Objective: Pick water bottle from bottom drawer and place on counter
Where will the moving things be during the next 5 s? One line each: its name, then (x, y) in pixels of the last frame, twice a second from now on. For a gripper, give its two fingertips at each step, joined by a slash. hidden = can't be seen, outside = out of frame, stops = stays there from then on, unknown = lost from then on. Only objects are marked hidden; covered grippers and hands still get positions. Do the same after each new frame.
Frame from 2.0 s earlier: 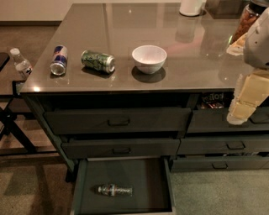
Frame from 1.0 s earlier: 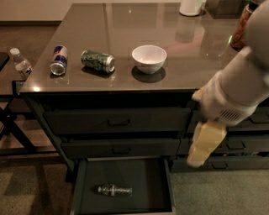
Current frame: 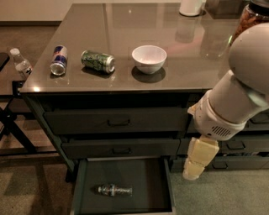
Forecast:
robot gripper: (189, 177)/(190, 110) (170, 187)/(176, 127) (152, 197)/(162, 144) (145, 204)/(155, 153) (128, 213)/(138, 172) (128, 213)/(137, 174) (127, 213)/(137, 177) (126, 213)/(137, 176) (127, 212)/(137, 176) (127, 208)/(137, 177) (128, 207)/(137, 178)

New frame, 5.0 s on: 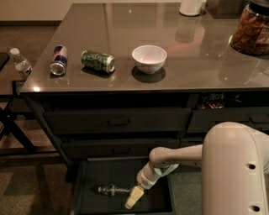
clear plastic water bottle: (116, 190) (116, 190) (116, 190) (116, 190) (116, 190) (116, 190) (115, 191) (114, 194) (112, 197) stops
robot gripper: (128, 207)/(137, 178) (121, 207)/(131, 180) (119, 207)/(129, 180) (116, 207)/(126, 181) (111, 205)/(122, 181) (110, 205)/(121, 182) (110, 208)/(119, 184) (111, 205)/(118, 188) (112, 202)/(116, 192) stops

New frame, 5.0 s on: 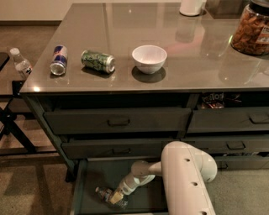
clear plastic water bottle: (112, 197) (113, 195) (117, 192) (121, 192) (127, 191) (136, 192) (142, 194) (147, 189) (152, 183) (157, 177) (162, 171)
robot gripper: (112, 202)/(116, 194) (113, 199)/(117, 191) (116, 196)/(121, 188) (119, 196)/(125, 188) (125, 195)/(131, 187) (133, 196)/(140, 187) (140, 198)/(147, 189) (144, 193)/(152, 185) (148, 187)/(157, 179) (152, 181)/(163, 174) (158, 175)/(168, 167)

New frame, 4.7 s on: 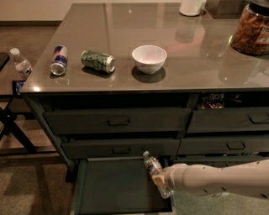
clear plastic water bottle: (158, 176) (164, 169) (171, 162) (178, 155) (188, 149) (193, 145) (197, 138) (202, 128) (207, 120) (210, 111) (210, 97)
robot gripper: (154, 179)/(164, 172) (160, 173)/(170, 165) (166, 166)/(177, 158) (172, 160)/(184, 151) (183, 154)/(196, 145) (187, 150)/(200, 142) (191, 144)/(205, 136) (196, 135)/(211, 126) (201, 127)/(216, 117) (203, 118)/(219, 109) (203, 104)/(219, 94)

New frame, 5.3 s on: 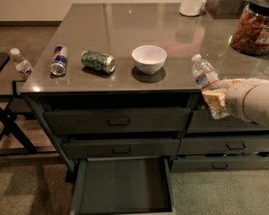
clear plastic water bottle: (211, 87) (209, 68) (205, 66) (205, 61) (204, 57) (204, 54) (204, 53) (198, 54) (192, 55) (191, 58) (189, 60)
robot gripper: (204, 94)/(220, 84) (202, 75)/(217, 65) (199, 72)/(214, 63) (198, 67)/(212, 58) (198, 62)/(211, 52) (197, 59)/(210, 49) (197, 58)/(209, 48) (192, 58)/(203, 48) (186, 58)/(196, 48) (184, 62)/(194, 51) (183, 63)/(192, 53)

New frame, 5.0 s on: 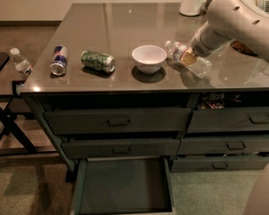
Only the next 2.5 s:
robot gripper: (183, 63)/(192, 53) (183, 65)/(191, 55) (182, 66)/(191, 55) (181, 68)/(191, 54) (178, 74)/(191, 50) (176, 78)/(191, 47)

